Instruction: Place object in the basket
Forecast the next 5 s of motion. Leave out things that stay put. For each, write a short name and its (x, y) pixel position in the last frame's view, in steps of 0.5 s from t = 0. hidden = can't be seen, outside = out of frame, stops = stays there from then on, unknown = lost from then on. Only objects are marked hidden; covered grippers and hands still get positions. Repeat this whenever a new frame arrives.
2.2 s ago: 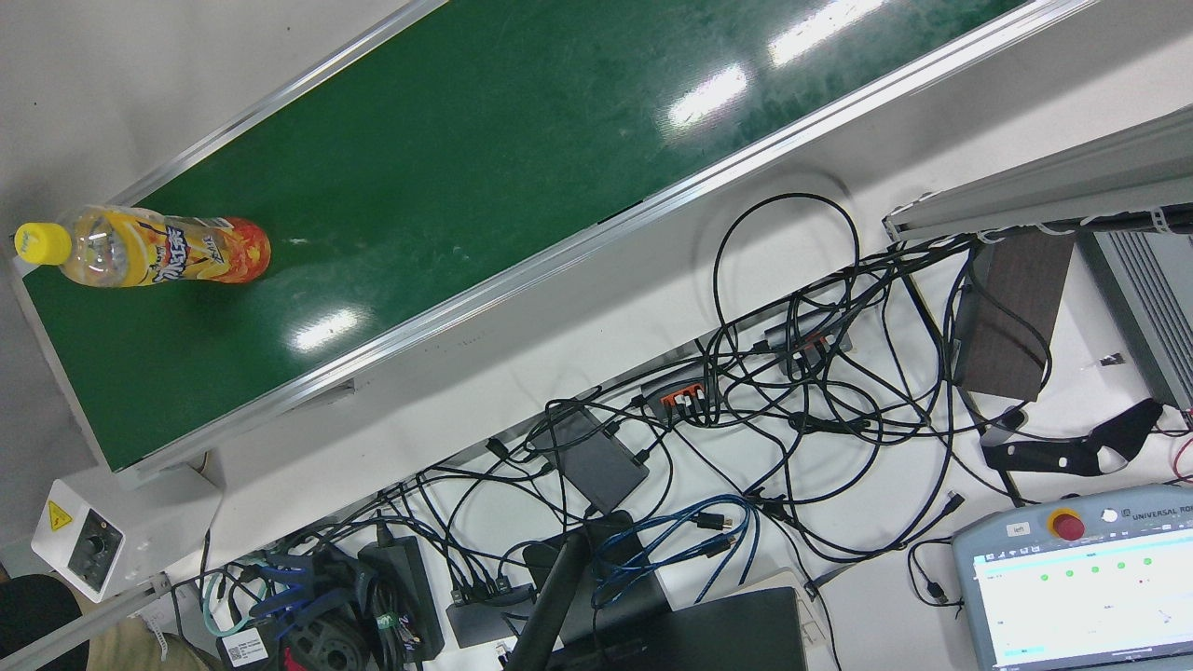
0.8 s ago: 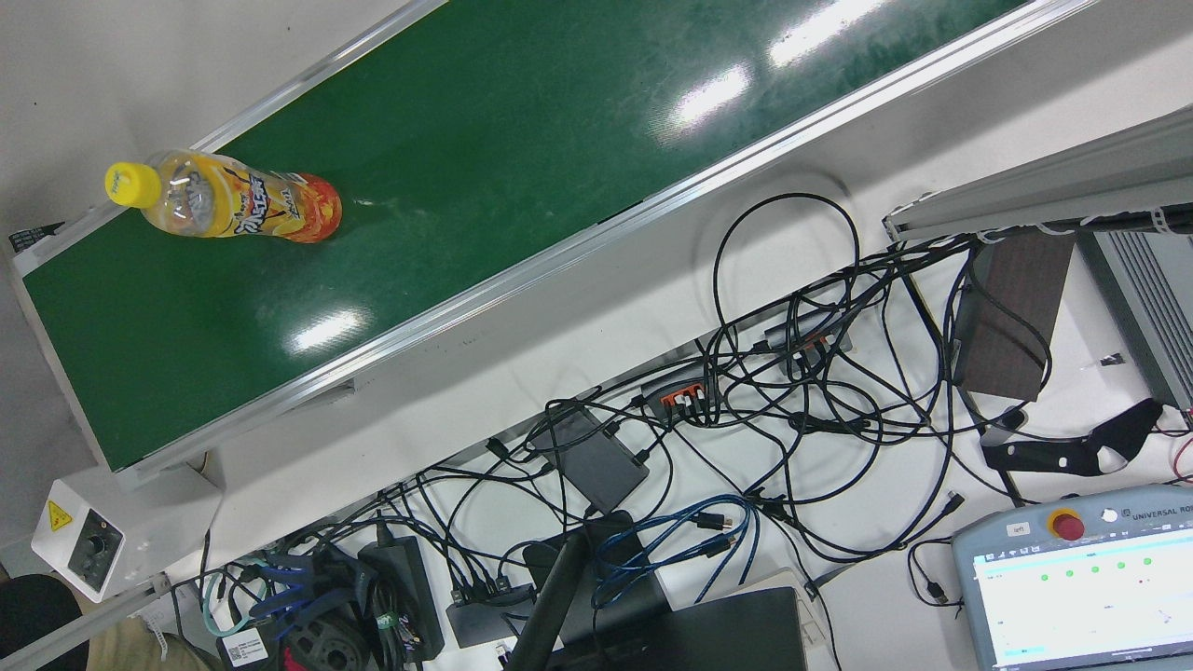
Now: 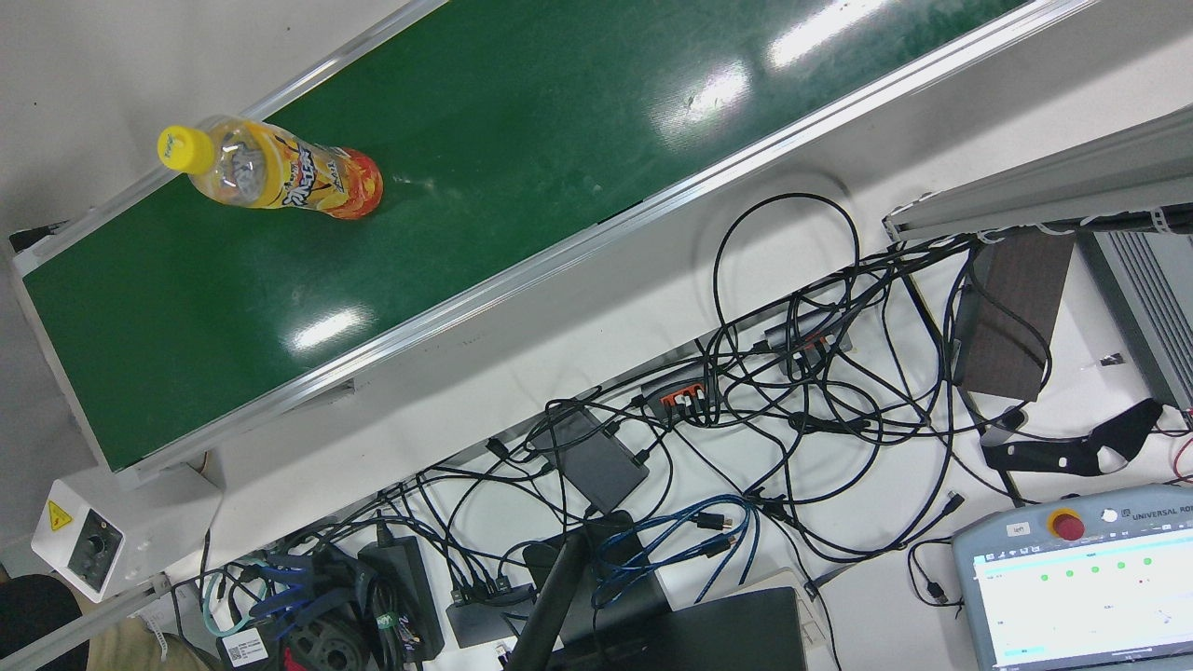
iced tea bottle with yellow cap: (281, 172) (312, 153) (343, 134) (375, 113) (408, 92) (441, 72) (475, 51) (509, 30) (546, 8) (582, 1) (622, 0)

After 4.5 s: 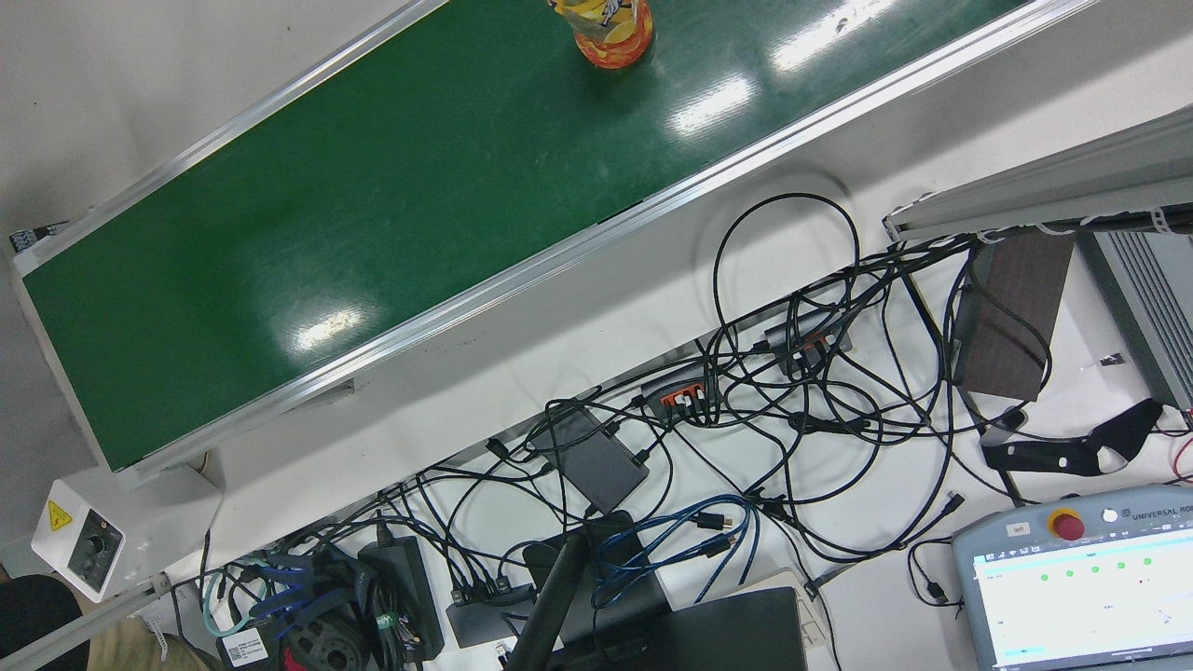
iced tea bottle with yellow cap: (585, 0) (625, 0) (664, 0) (704, 0) hidden hidden hidden hidden hidden hidden hidden

